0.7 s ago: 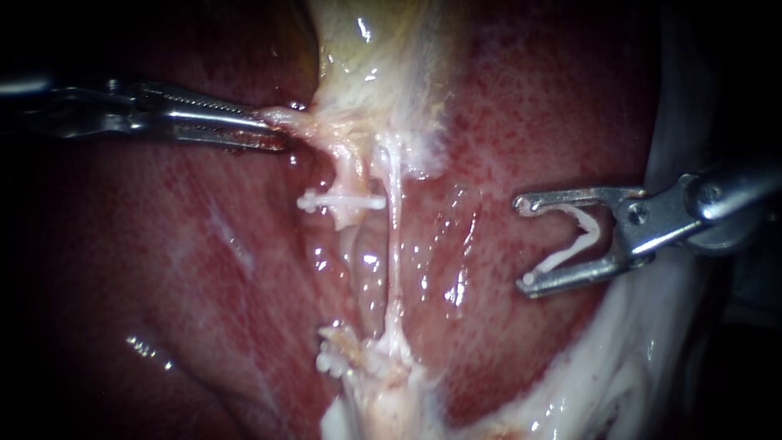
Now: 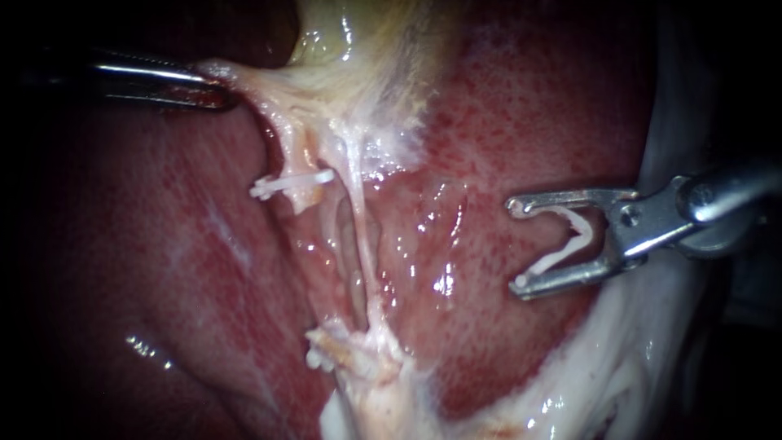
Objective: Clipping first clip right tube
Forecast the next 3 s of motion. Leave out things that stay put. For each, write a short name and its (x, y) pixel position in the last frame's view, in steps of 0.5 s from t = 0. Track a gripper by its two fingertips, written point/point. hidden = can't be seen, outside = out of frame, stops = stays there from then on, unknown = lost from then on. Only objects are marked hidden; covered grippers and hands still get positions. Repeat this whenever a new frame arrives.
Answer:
white surgical clip: (561, 242) (463, 290) (428, 305) (393, 321) (374, 329) (365, 331) (362, 315)
right gripper: (508, 207)/(513, 290) (414, 255)/(413, 334) (378, 277)/(379, 348) (341, 298)/(346, 363) (324, 316)/(329, 361) (320, 331)/(324, 348) (315, 317)/(320, 332)

